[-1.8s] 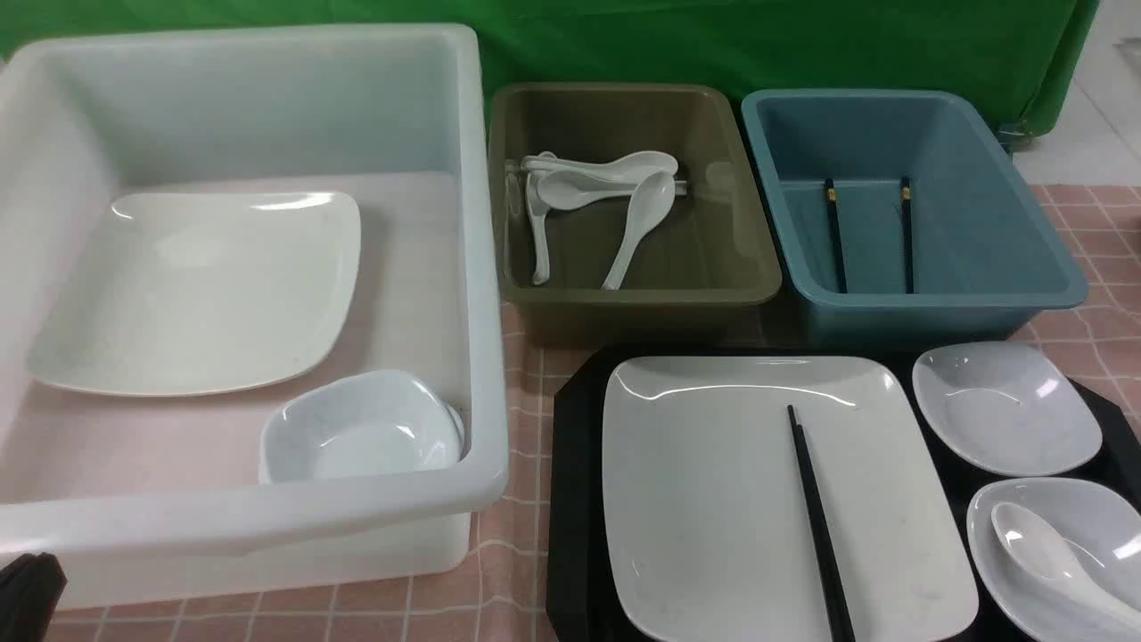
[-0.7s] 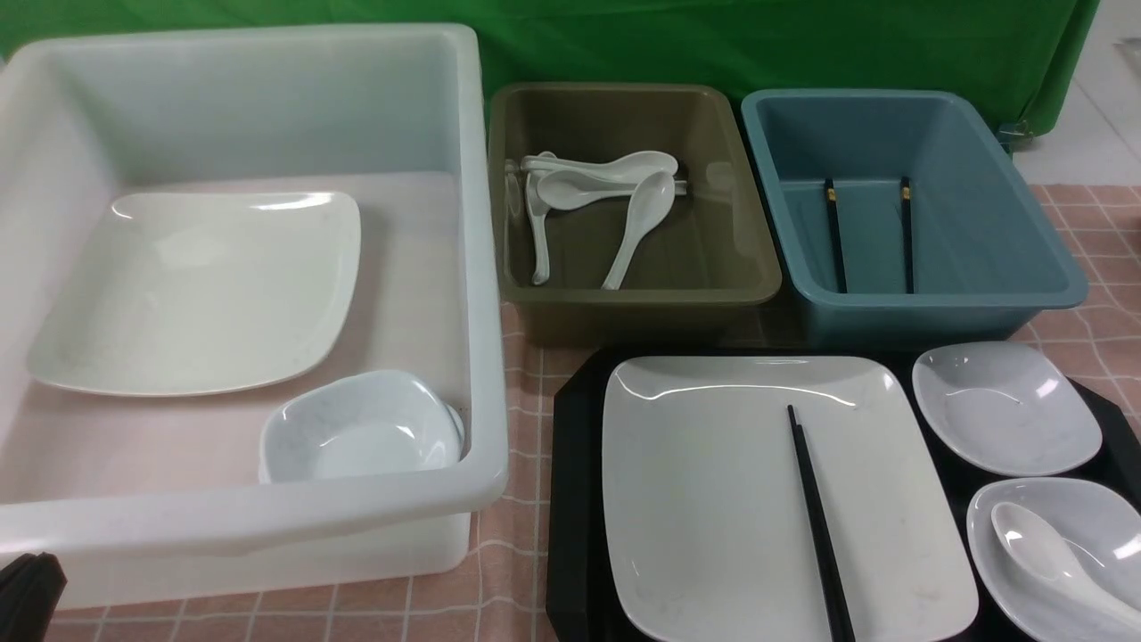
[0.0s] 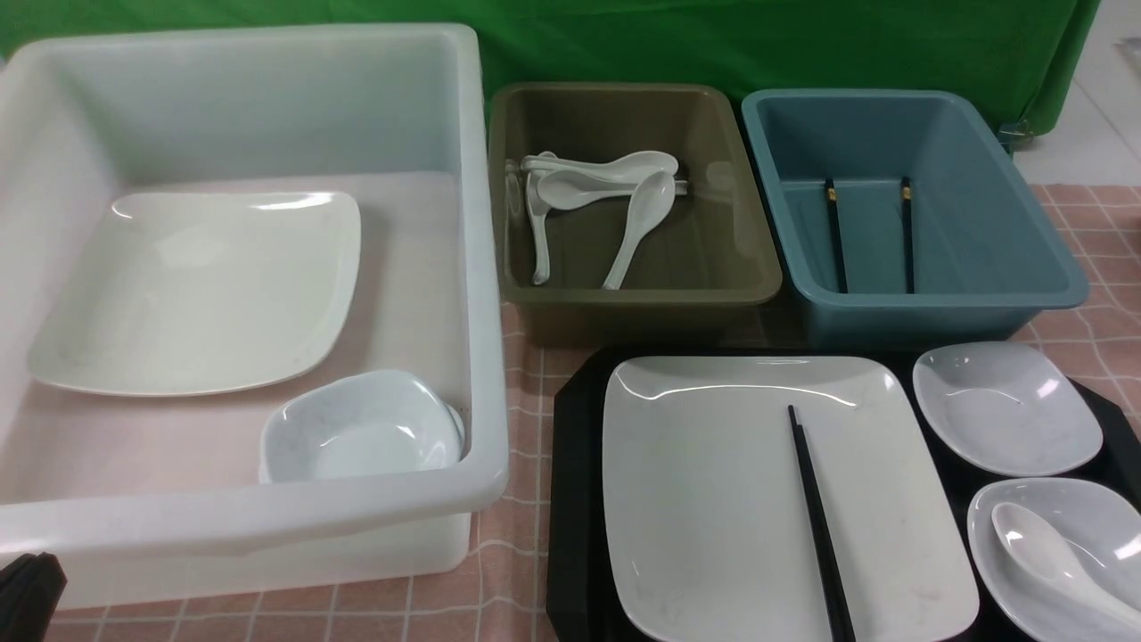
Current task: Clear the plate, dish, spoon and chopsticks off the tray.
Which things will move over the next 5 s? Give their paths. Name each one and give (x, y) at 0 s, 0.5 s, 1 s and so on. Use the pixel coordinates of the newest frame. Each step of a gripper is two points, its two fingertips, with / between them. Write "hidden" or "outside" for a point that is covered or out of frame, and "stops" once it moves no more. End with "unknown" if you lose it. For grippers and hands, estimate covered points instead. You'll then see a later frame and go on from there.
pair of black chopsticks: (822, 531) (822, 531) (822, 531) (822, 531) (814, 533) (855, 469) (945, 159) (915, 148) (864, 223) (854, 237) (854, 237)
robot's right gripper: outside outside (928, 585)/(992, 578) (792, 605)/(856, 592) (820, 616)/(850, 608) (856, 568)/(879, 560) (932, 108)/(959, 106) (906, 156)/(929, 158) (969, 150)/(1001, 153) outside (1106, 621)/outside

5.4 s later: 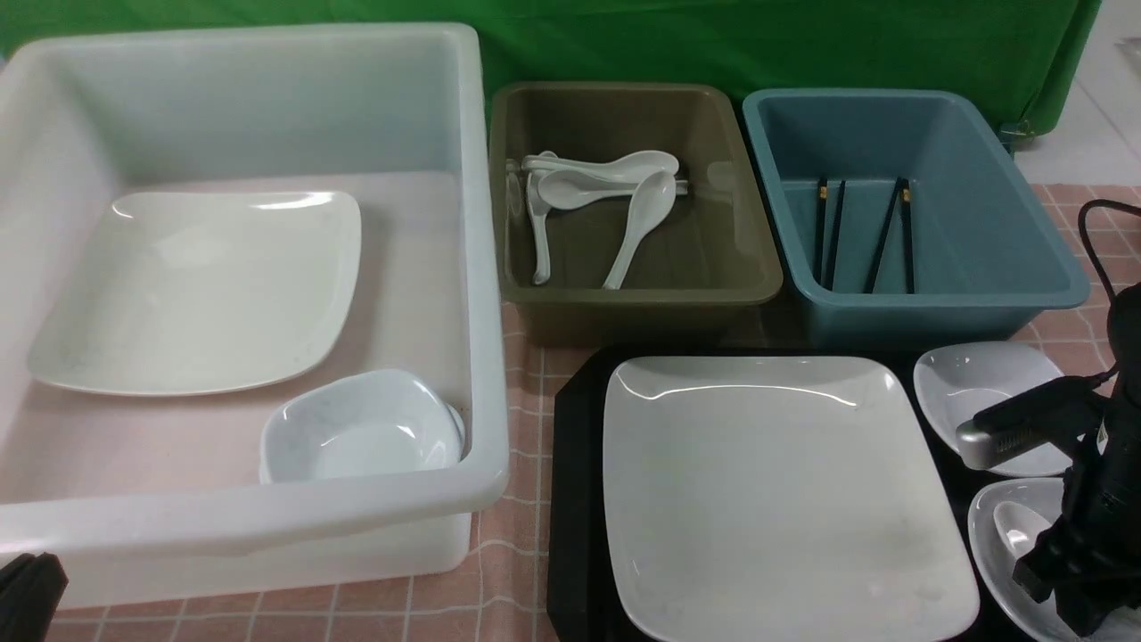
white soup spoon: (1063, 564) (1091, 469) (815, 169) (669, 160) (620, 229) (606, 245) stops
robot's left gripper: (41, 569)/(47, 570) (41, 569)/(47, 570) (41, 569)/(47, 570) (41, 569)/(47, 570) (41, 569)/(47, 570) (41, 569)/(47, 570) (41, 569)/(47, 569) (58, 562)/(63, 562) (48, 533)/(50, 531) outside (191, 464)/(195, 462)
robot's right gripper: (1076, 618)/(1126, 592) (1107, 537)/(1138, 524) (799, 196)/(824, 190) (647, 148)/(670, 142) (641, 169)/(676, 159) (894, 84)/(898, 83) outside outside outside outside outside

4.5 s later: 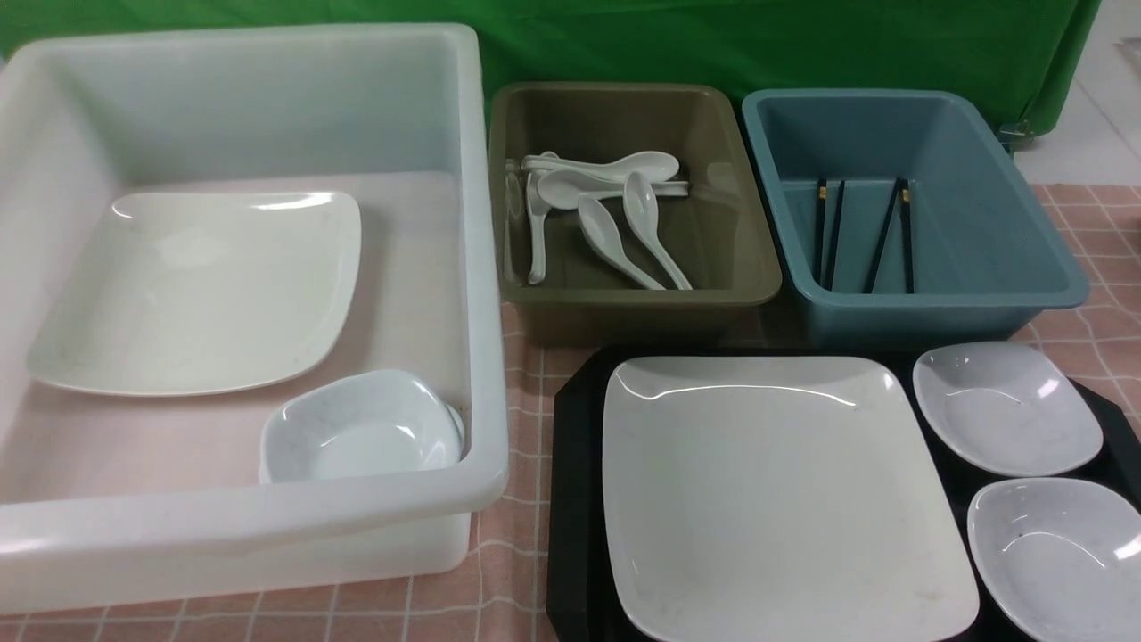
small white dish: (1066, 560) (1066, 560) (1069, 560) (1095, 550) (1048, 499) (779, 352) (519, 220) (395, 306) (356, 383) (358, 435) (358, 435)
robot's left gripper: outside (198, 470)/(202, 468) (208, 480)/(212, 478) (208, 480)/(212, 479) (207, 481)/(213, 478) (189, 460)/(200, 456) (39, 286)/(56, 281) (46, 282)/(63, 278) (48, 288)/(65, 284) (48, 291)/(66, 287) (87, 291)/(105, 287)
robot's right gripper: outside outside outside/(1063, 626) (1033, 633)/(1050, 615) (1102, 553)/(1112, 545) (1104, 423)/(1116, 414) (571, 202)/(577, 190) (396, 340)/(397, 328) (381, 385)/(381, 348) (410, 353)/(420, 285) (977, 247)/(981, 242)

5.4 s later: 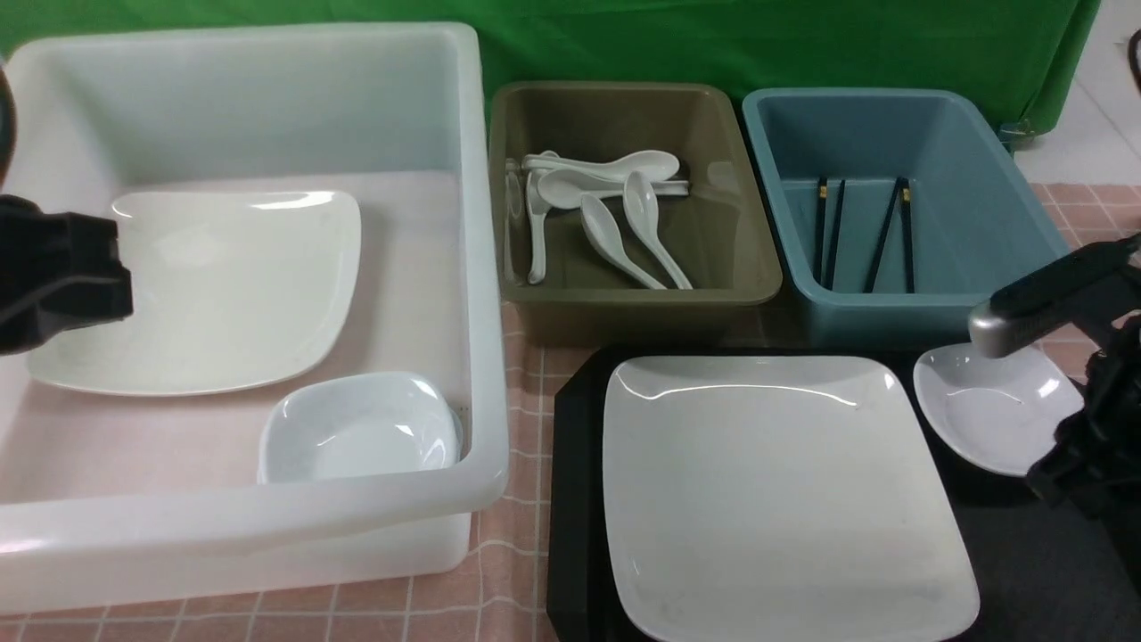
small white dish: (1007, 408) (1007, 408) (1022, 383) (838, 232) (349, 310) (351, 382) (355, 432) (355, 432) (355, 432) hidden hidden
robot's left gripper: (92, 291)/(112, 287) (96, 314)/(116, 311) (97, 331)/(118, 328) (112, 302)/(132, 298) (108, 217)/(118, 214) (87, 193)/(98, 191) (115, 208)/(126, 205) (238, 279)/(247, 276) (440, 385)/(449, 383) outside outside
robot's right gripper: (1097, 493)/(1130, 474) (974, 485)/(1003, 427) (988, 427)/(993, 417) (836, 267)/(844, 256) (380, 349)/(381, 335) (361, 411)/(361, 390) (397, 394)/(402, 329) (694, 132)/(697, 127) outside outside outside

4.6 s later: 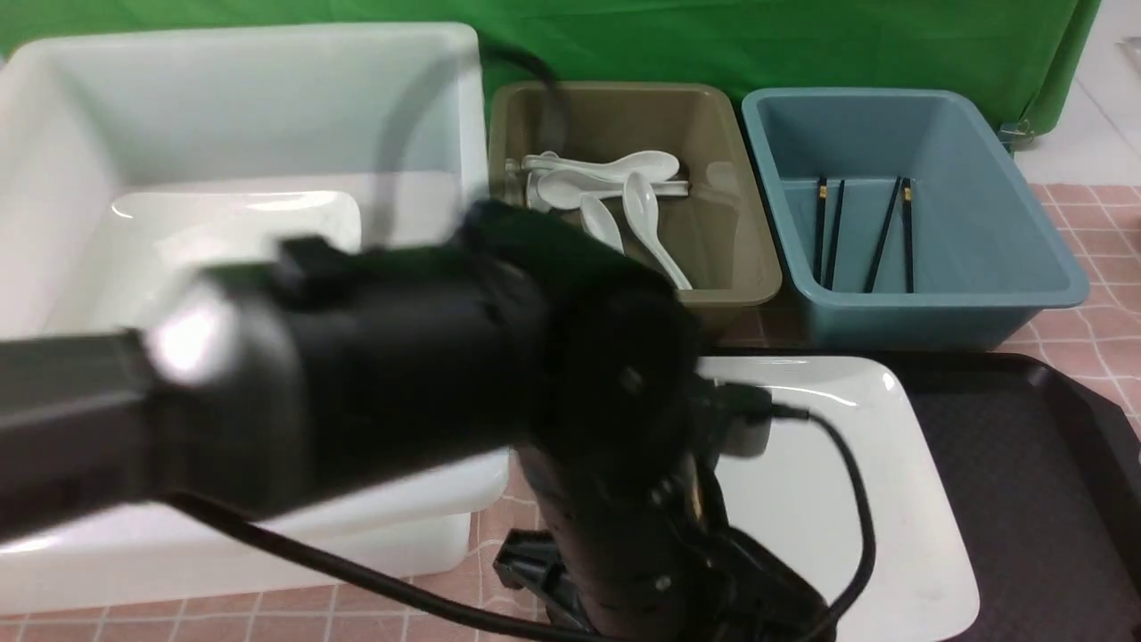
white square plate: (783, 499) (783, 499) (783, 499) (788, 498) (838, 491) (870, 487) (893, 486) (928, 485) (952, 482) (992, 456) (979, 410)
blue plastic bin: (911, 214) (911, 214) (911, 214) (911, 214) (911, 212) (911, 210) (911, 210) (911, 210) (911, 210) (922, 204) (934, 197)
robot's left gripper: outside outside (645, 613)/(710, 624) (614, 627)/(713, 633) (731, 572)/(817, 563) (718, 621)/(805, 612) (768, 607)/(841, 570) (795, 576)/(846, 541) (816, 570)/(826, 563) (851, 498)/(857, 495) (817, 360)/(824, 357)

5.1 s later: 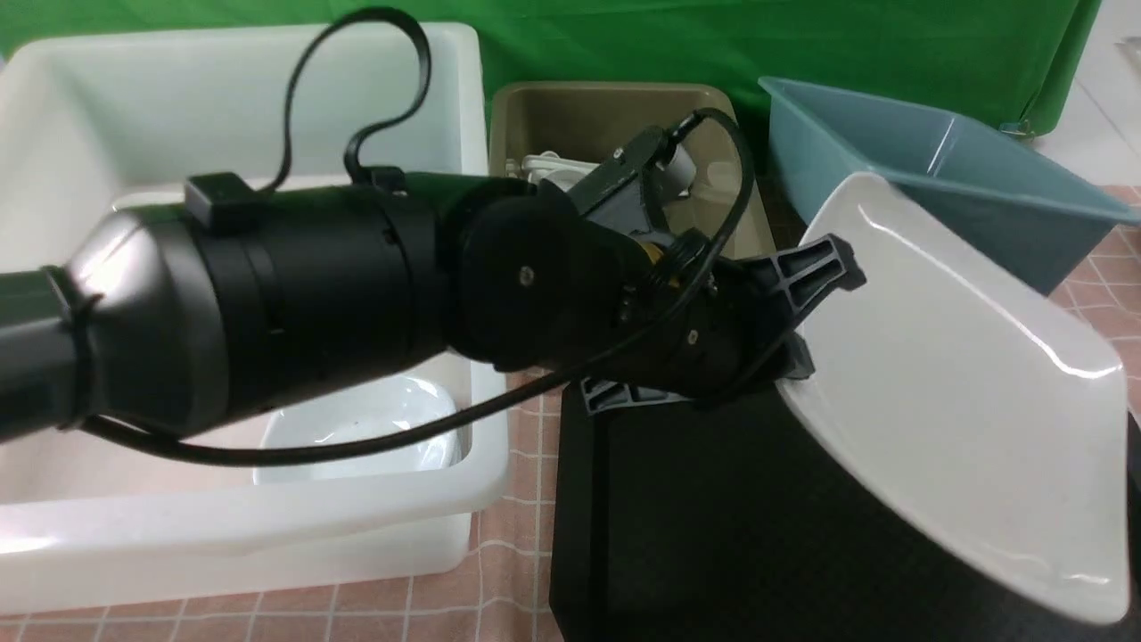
white square plate: (959, 396) (894, 476) (741, 294) (382, 119) (217, 151) (234, 228) (193, 237) (203, 269) (206, 283) stops
blue plastic bin: (936, 196) (935, 217) stops
robot's left gripper: (796, 359)/(803, 355) (731, 470)/(737, 468) (663, 265)/(670, 262) (99, 78)/(105, 74) (50, 160)/(54, 156) (71, 227)/(74, 225) (20, 250)/(27, 245) outside/(37, 254) outside/(8, 310) (76, 254)/(76, 254) (92, 250)/(93, 250)

